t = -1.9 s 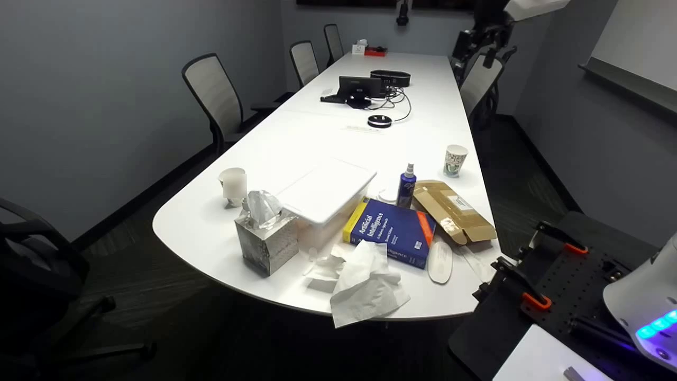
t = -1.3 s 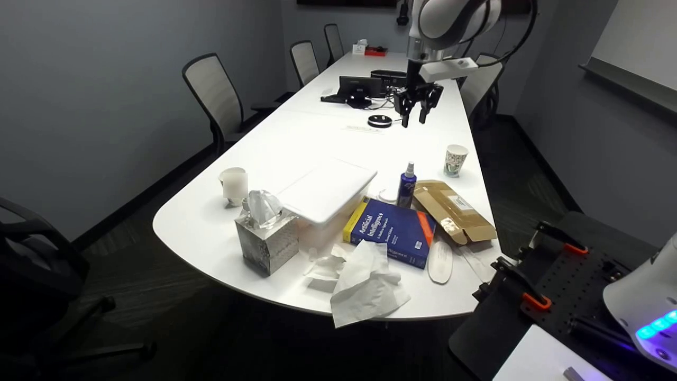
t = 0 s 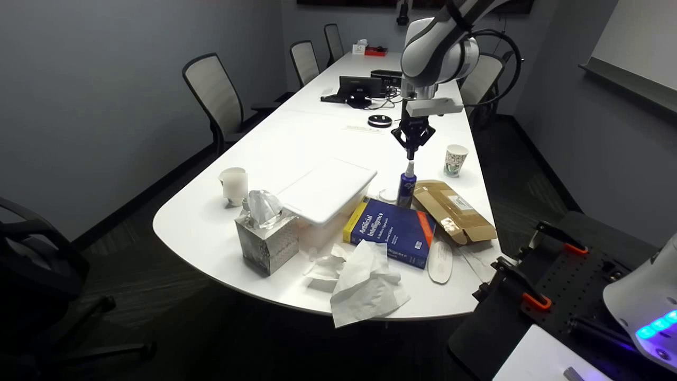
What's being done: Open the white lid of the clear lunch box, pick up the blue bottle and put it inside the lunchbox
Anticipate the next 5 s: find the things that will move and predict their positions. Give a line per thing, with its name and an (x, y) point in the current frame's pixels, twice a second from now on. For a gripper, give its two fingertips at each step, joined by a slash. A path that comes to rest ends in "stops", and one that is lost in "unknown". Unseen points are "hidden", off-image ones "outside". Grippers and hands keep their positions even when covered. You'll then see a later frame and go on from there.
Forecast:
gripper: (410, 159)/(410, 159) (410, 158)/(410, 158) (409, 159)/(409, 159) (409, 161)/(409, 161) (410, 164)/(410, 164) (410, 161)/(409, 161) (406, 143)/(405, 143) (383, 123)/(370, 128) (333, 131)/(316, 144) (331, 132)/(316, 144) (317, 157)/(302, 172)

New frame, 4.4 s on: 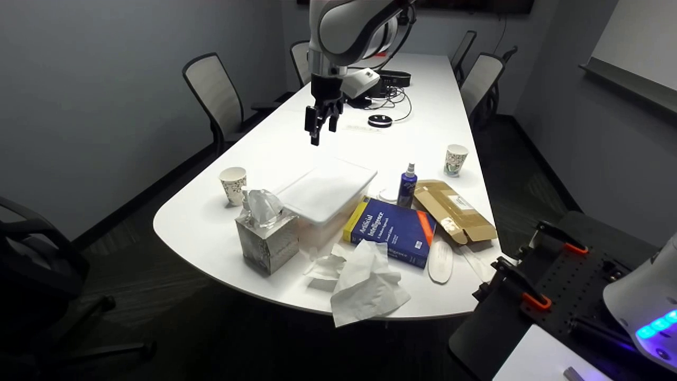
gripper: (331, 131)/(315, 144) (321, 150)/(306, 165) (309, 179)/(294, 198) (320, 193)/(305, 213) (316, 197)/(301, 221) (316, 197)/(303, 225) (320, 195)/(308, 223) (320, 197)/(309, 225) (315, 190)/(304, 217) (319, 184)/(308, 211) (323, 182)/(312, 209)

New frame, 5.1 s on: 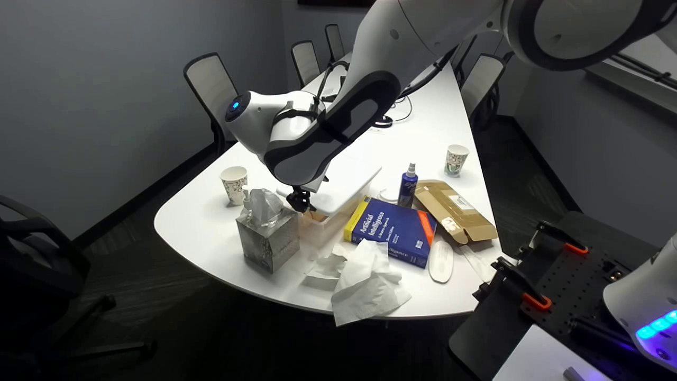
white lid: (332, 182) (334, 180) (336, 179) (340, 175) stops
gripper: (324, 182)/(313, 209) (331, 184)/(319, 211) (336, 184)/(324, 209) (344, 180)/(332, 206) (348, 179)/(336, 204) (322, 182)/(305, 204) (328, 164)/(305, 181) (369, 165)/(342, 176) (423, 172)/(394, 179) (444, 166)/(414, 172) (436, 160)/(409, 163)

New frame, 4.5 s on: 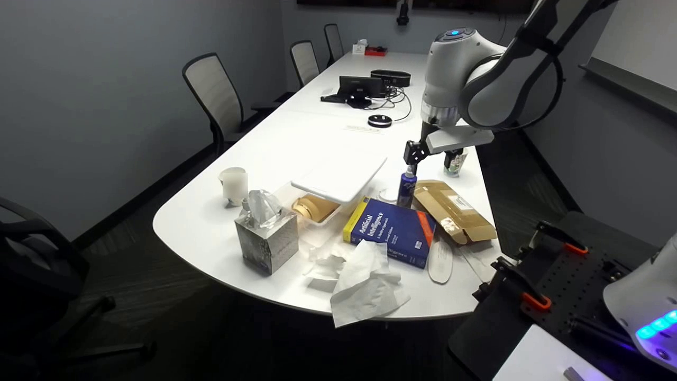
blue spray bottle: (406, 189) (406, 189) (406, 189) (406, 189) (405, 189) (401, 189) (399, 184) (389, 169) (364, 158) (325, 167) (315, 184)
gripper: (444, 166)/(415, 172) (436, 160)/(409, 163) (427, 165)/(401, 168) (418, 167)/(394, 170) (414, 173)/(394, 174) (410, 176)/(401, 177) (408, 174)/(400, 175) (402, 154)/(393, 156) (373, 133)/(365, 136) (332, 146)/(325, 150) (321, 162)/(315, 167)

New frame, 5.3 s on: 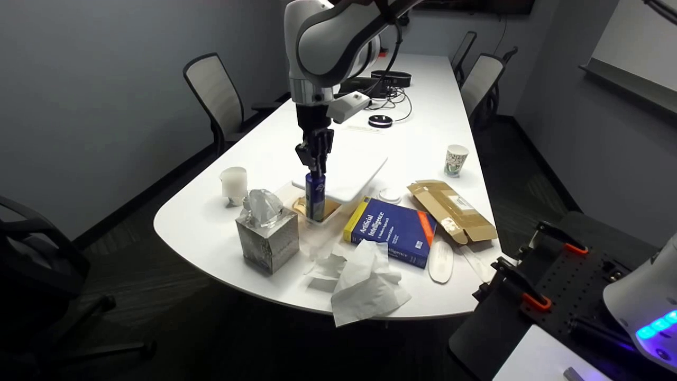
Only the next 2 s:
blue spray bottle: (315, 195) (317, 202) (315, 213) stops
gripper: (321, 172)/(315, 177) (323, 181)/(318, 186) (323, 192)/(318, 197) (320, 184)/(308, 196) (313, 155)/(296, 169)

